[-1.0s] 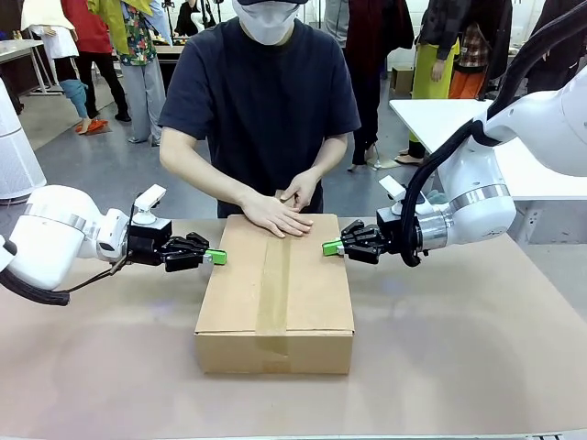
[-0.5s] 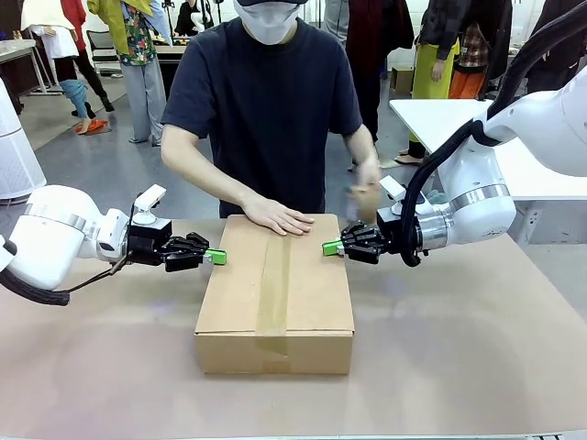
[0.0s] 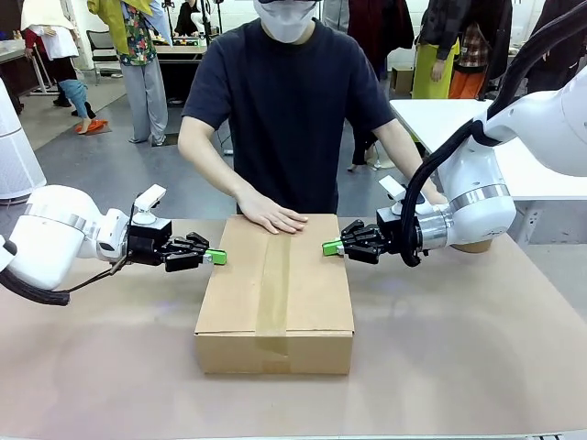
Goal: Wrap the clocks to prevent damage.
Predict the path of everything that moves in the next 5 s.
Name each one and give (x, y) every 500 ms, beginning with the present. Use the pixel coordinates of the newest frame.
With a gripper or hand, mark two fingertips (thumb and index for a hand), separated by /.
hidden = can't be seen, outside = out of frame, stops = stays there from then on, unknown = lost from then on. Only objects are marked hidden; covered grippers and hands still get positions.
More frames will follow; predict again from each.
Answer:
taped cardboard box: (276, 293) (276, 293) (276, 293) (276, 293) (276, 293) (276, 293) (275, 283) (282, 241) (327, 188) (398, 149) (442, 136)
hand on the left: (289, 214)/(308, 219) (264, 186)/(285, 185) (237, 208)/(242, 216) (219, 221)/(214, 232) (235, 198)/(230, 207) (220, 213)/(218, 243) (227, 209)/(218, 238) (237, 178)/(227, 202) (275, 145)/(273, 167) (343, 126)/(358, 143) (401, 123)/(421, 137)
hand on the right: (449, 215)/(462, 221) (372, 201)/(382, 207) (344, 212)/(350, 223) (326, 217)/(332, 229) (339, 197)/(348, 206) (347, 210)/(353, 255) (330, 205)/(344, 244) (325, 176)/(340, 203) (347, 140)/(359, 160) (384, 115)/(393, 129) (401, 107)/(409, 120)
robot's left gripper: (226, 259)/(226, 259) (226, 259)/(226, 259) (226, 259)/(226, 259) (197, 239)/(198, 239) (131, 211)/(131, 211) (98, 202)/(98, 202) (104, 205)/(104, 205) stops
robot's right gripper: (323, 250)/(323, 250) (323, 250)/(324, 250) (323, 250)/(324, 250) (337, 230)/(337, 231) (376, 213)/(376, 214) (402, 207)/(402, 208) (398, 206)/(398, 206) stops

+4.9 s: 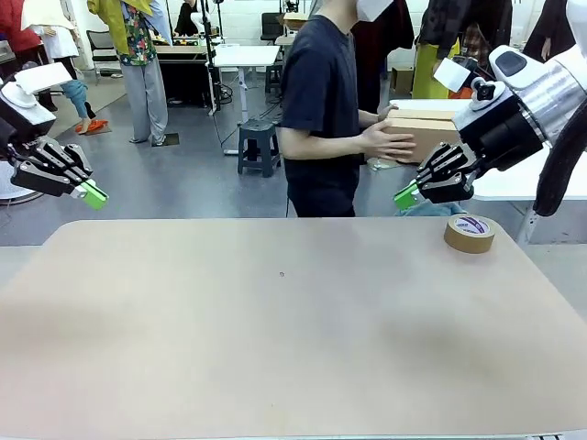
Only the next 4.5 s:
taped cardboard box: (433, 137) (478, 136) (493, 136) (502, 139) (507, 141) stops
hand on the left: (392, 122)/(414, 137) (439, 127)/(449, 140) (469, 125)/(482, 138) (482, 133)/(495, 144) (487, 138)/(500, 150) stops
hand on the right: (395, 107)/(404, 121) (425, 108)/(433, 118) (441, 106)/(450, 117) (453, 112)/(460, 123) (457, 116)/(465, 128) stops
robot's left gripper: (103, 204)/(103, 204) (80, 181)/(89, 175) (46, 163)/(59, 151) (58, 170)/(71, 155) (51, 168)/(70, 150) (43, 177)/(69, 158) stops
robot's right gripper: (397, 205)/(397, 205) (406, 180)/(406, 180) (461, 151)/(457, 165) (468, 147)/(454, 162) (463, 167)/(458, 186) (464, 181)/(467, 202) stops

